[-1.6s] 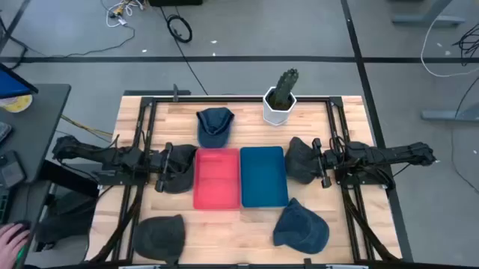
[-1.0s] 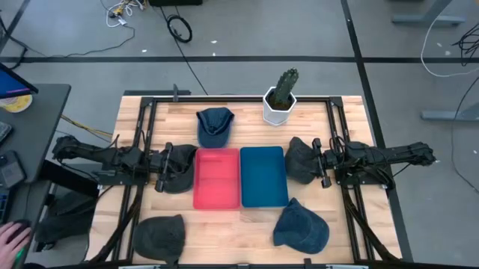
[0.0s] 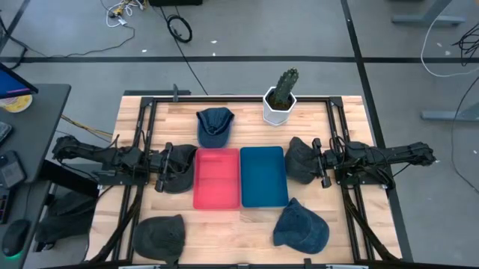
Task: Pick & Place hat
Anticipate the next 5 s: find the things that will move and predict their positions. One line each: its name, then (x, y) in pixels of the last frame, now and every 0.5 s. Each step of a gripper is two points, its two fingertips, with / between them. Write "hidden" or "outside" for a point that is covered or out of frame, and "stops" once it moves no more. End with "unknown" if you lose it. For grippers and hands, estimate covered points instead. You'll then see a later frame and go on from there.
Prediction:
robot's right gripper: (299, 171)/(297, 161) (299, 171)/(297, 161) (299, 171)/(297, 161) (299, 171)/(297, 161) (299, 171)/(297, 161) (299, 171)/(297, 161) (300, 168)/(298, 159) (359, 142)/(355, 130) (368, 125)/(364, 113) (415, 83)/(410, 71) (380, 80)/(380, 71)

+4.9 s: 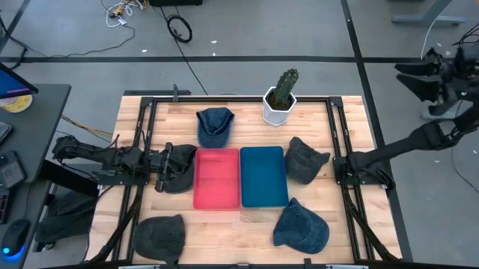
robot's right gripper: (389, 77)/(388, 68) (342, 118)/(342, 110) (320, 141)/(324, 134) (316, 151)/(321, 144) (307, 162)/(311, 155) (304, 162)/(308, 156) (299, 160)/(303, 155) (293, 157)/(297, 152) (303, 159)/(308, 153) (303, 163)/(307, 158) (302, 166)/(305, 163)

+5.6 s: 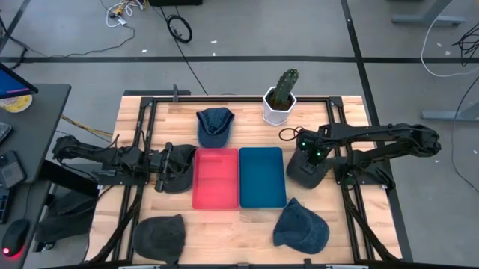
dark gray baseball cap: (308, 165) (293, 169) (278, 174) (265, 177) stops
robot's right gripper: (310, 163)/(310, 163) (304, 155)/(304, 155) (284, 169)/(284, 169) (268, 173)/(268, 173) (264, 175)/(265, 172) (268, 179)/(269, 172) (276, 178)/(276, 170) (298, 207)/(294, 200) (311, 226)/(305, 219) (311, 231)/(305, 226) (311, 228)/(310, 227)

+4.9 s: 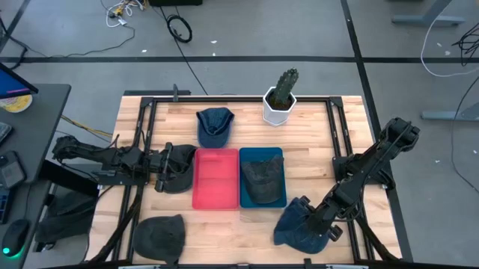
blue denim baseball cap: (301, 228) (293, 231) (257, 192) (254, 181) (260, 178) (262, 174) (259, 178) (253, 180) (249, 179) (244, 179) (227, 185)
robot's left gripper: (189, 165)/(187, 175) (189, 164)/(186, 174) (180, 156)/(177, 166) (175, 169)/(170, 182) (240, 177)/(241, 188) (262, 176)/(262, 186) (261, 174)/(260, 184) (261, 172)/(260, 183) (256, 184)/(256, 184) (240, 184)/(240, 184) (228, 190)/(228, 190)
robot's right gripper: (311, 229)/(308, 225) (302, 232)/(302, 231) (268, 198)/(268, 198) (265, 185)/(265, 185) (271, 180)/(271, 180) (271, 175)/(271, 175) (269, 176)/(269, 176) (265, 182)/(265, 182) (265, 184)/(264, 183) (273, 188)/(270, 180) (284, 187)/(281, 178)

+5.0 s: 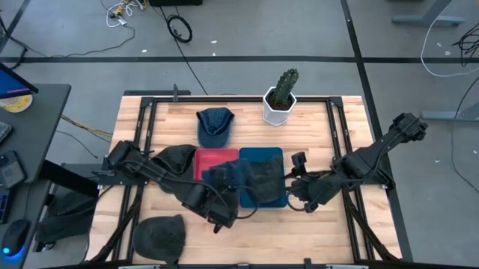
blue denim baseball cap: (227, 185) (212, 179) (215, 182) (219, 185) stops
robot's left gripper: (228, 190)/(228, 190) (217, 186)/(217, 186) (219, 185)/(219, 185) (220, 187)/(219, 191) (219, 184)/(218, 191) (211, 182)/(211, 188) (208, 185)/(208, 191) (203, 174)/(203, 180) (191, 172)/(193, 178) (188, 157)/(190, 162) (184, 147)/(187, 153)
robot's right gripper: (284, 187)/(281, 178) (283, 187)/(281, 178) (282, 187)/(280, 178) (282, 187)/(280, 177) (282, 187)/(279, 177) (282, 187)/(279, 177) (280, 184)/(278, 175) (279, 181)/(278, 171) (289, 176)/(287, 166) (300, 160)/(300, 149) (304, 156)/(304, 145)

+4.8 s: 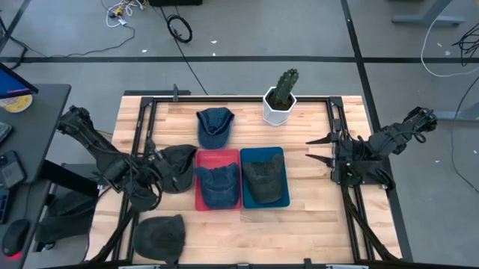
robot's left gripper: (186, 147)/(190, 153) (181, 150)/(184, 156) (186, 168)/(186, 176) (176, 155)/(179, 161) (176, 164)/(178, 170) (185, 170)/(186, 176) (181, 173)/(182, 184) (184, 175)/(185, 182) (185, 181)/(185, 181) (183, 171)/(183, 171) (180, 165)/(183, 172)
robot's right gripper: (305, 155)/(305, 145) (305, 151)/(306, 140) (301, 155)/(302, 145) (296, 157)/(297, 147) (292, 154)/(294, 143) stops

